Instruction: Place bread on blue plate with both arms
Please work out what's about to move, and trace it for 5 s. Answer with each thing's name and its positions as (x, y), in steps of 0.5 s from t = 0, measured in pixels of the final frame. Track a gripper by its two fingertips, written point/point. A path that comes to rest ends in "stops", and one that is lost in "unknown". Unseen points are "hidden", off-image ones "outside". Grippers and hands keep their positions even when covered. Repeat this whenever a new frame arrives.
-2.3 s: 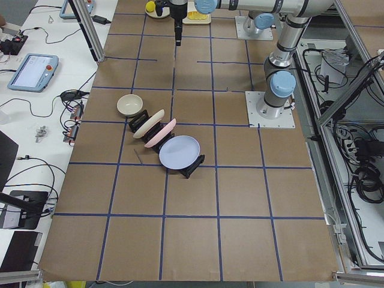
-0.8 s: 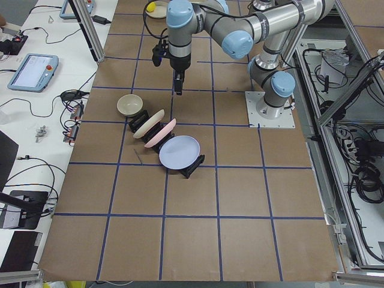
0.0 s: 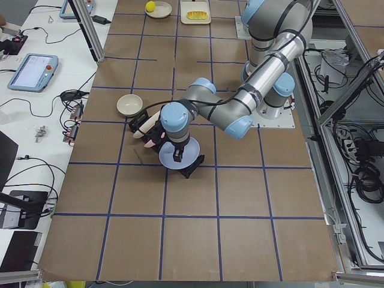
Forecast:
blue plate: (179, 152) (179, 152) (179, 152) (180, 152) (180, 151) (186, 143) (196, 129) (195, 106) (189, 79) (184, 60) (180, 58)
yellow ridged bread: (197, 16) (197, 16) (197, 16) (197, 16) (197, 16) (197, 16) (197, 16) (197, 12) (198, 7) (199, 3) hidden
robot's left gripper: (181, 157)/(185, 137) (172, 172)/(177, 153) (170, 174)/(175, 157) (171, 173)/(175, 160) (174, 167)/(174, 166) (174, 160)/(174, 159) (183, 147)/(183, 146) (182, 121)/(183, 120) (171, 87)/(172, 87) (171, 63)/(171, 62) (170, 62)/(171, 61)
robot's right gripper: (195, 0)/outside (193, 6)/outside (193, 13)/(195, 6) (196, 17)/(197, 10) (197, 18)/(198, 11) (198, 18)/(199, 11) (199, 19)/(199, 14) (199, 17)/(199, 15) (197, 10)/(197, 9) (196, 2)/(197, 0) outside

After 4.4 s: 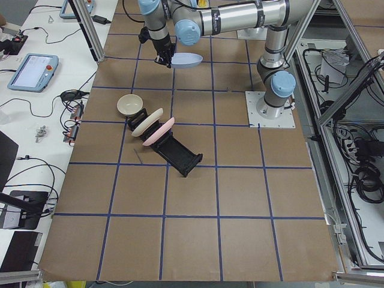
blue plate: (185, 60) (181, 58) (177, 57) (175, 59) stops
yellow ridged bread: (199, 3) hidden hidden hidden hidden hidden hidden hidden (168, 46) (169, 51) (170, 57)
robot's left gripper: (170, 68)/(171, 67) (172, 61)/(172, 60) (167, 61)/(168, 60) (165, 59)/(166, 56) (161, 62)/(165, 51) (168, 51)/(172, 40) (172, 46)/(176, 35) (175, 47)/(178, 36) stops
robot's right gripper: (196, 5)/(196, 3) outside outside outside outside (180, 9)/(180, 7) (173, 28)/(173, 27) (169, 42)/(170, 41) (170, 54)/(170, 52) (171, 59)/(171, 58) (173, 60)/(173, 59)

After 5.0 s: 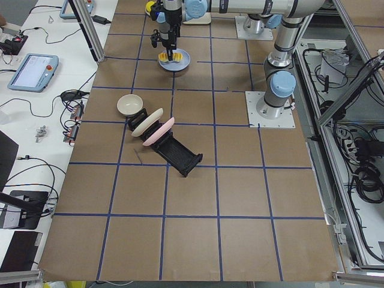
robot's right gripper: (173, 60)/(173, 59) (174, 61)/(173, 58) (174, 63)/(173, 54) (171, 58)/(171, 48) (162, 31)/(163, 21) outside outside outside outside outside outside

